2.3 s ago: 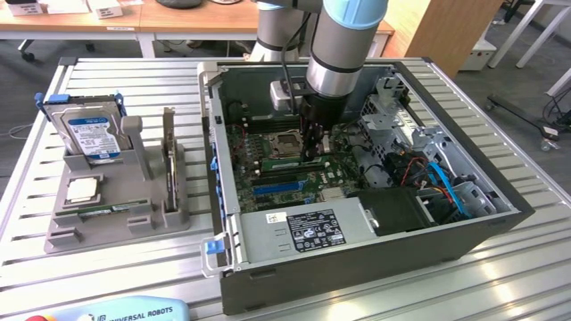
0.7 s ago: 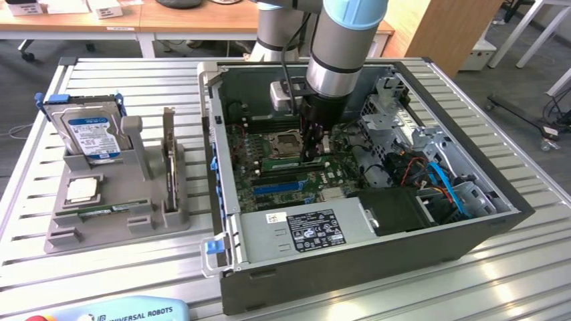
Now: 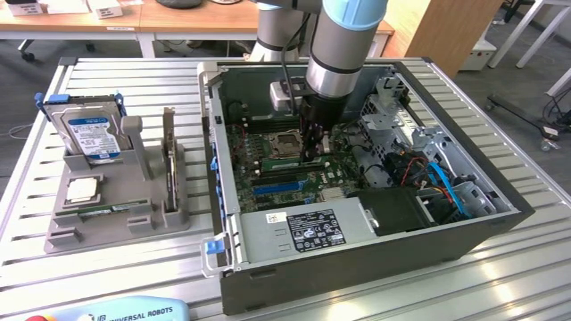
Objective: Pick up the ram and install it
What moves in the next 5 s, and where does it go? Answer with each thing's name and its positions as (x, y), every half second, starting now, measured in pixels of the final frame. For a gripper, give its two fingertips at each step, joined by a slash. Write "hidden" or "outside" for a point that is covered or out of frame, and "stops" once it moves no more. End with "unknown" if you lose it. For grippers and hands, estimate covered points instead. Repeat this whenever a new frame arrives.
gripper: (306, 158)/(306, 159) (306, 159)/(306, 160) (306, 160)/(306, 160) (306, 160)/(306, 160) (305, 159)/(306, 161) (305, 157)/(307, 163) (305, 157)/(307, 163) (306, 154)/(308, 160) (307, 149)/(309, 155) (308, 145)/(310, 151) (309, 142)/(311, 148)

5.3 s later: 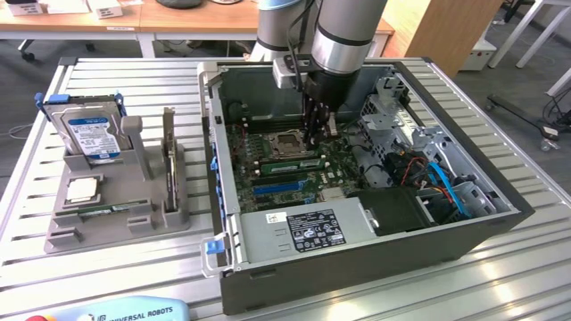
gripper: (309, 142)/(311, 148) (309, 142)/(311, 148) (309, 142)/(311, 148) (310, 144)/(311, 146) (310, 145)/(310, 145) (311, 144)/(311, 145) (316, 144)/(316, 144) (321, 144)/(321, 144) (326, 143)/(326, 143) stops

